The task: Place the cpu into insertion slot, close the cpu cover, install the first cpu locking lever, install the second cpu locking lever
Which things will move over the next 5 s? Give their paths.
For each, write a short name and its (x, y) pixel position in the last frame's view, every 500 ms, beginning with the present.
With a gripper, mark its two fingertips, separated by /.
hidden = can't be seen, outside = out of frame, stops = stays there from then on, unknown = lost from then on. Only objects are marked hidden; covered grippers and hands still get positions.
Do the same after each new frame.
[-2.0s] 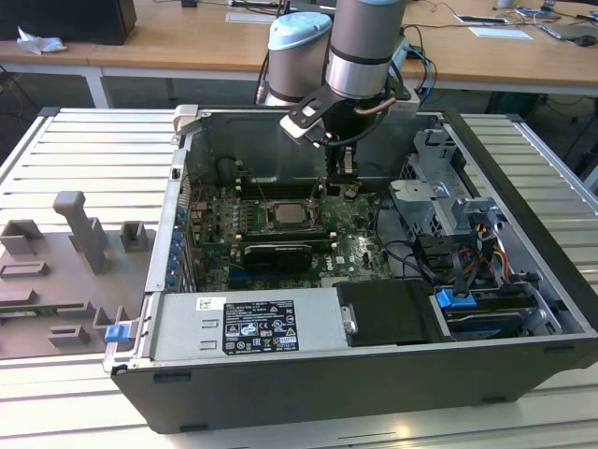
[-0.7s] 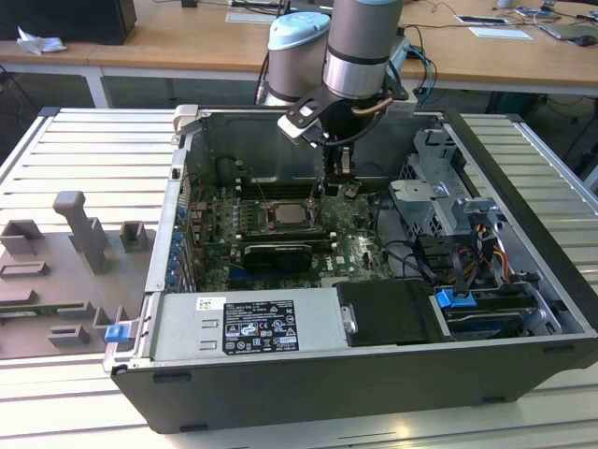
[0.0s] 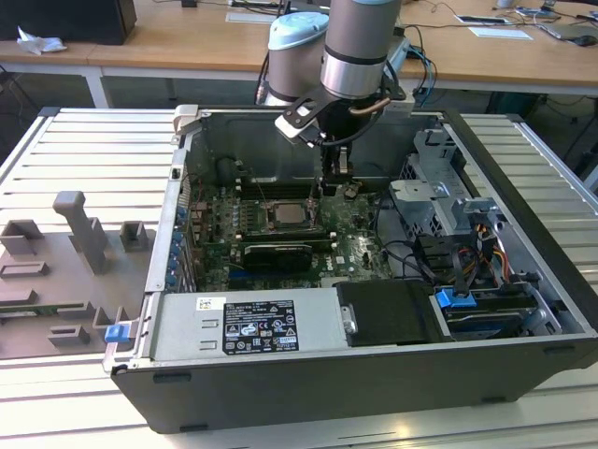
metal cpu socket cover: (310, 197) (304, 199) (299, 203) (294, 210) stops
gripper: (328, 195)/(328, 195) (324, 196)/(324, 195) (313, 197)/(313, 197) (307, 202)/(307, 202) (300, 204)/(300, 203) (293, 208)/(293, 207) (287, 210)/(287, 210) (283, 213)/(283, 213) (283, 215)/(283, 215) (283, 212)/(283, 212) (289, 212)/(289, 212)

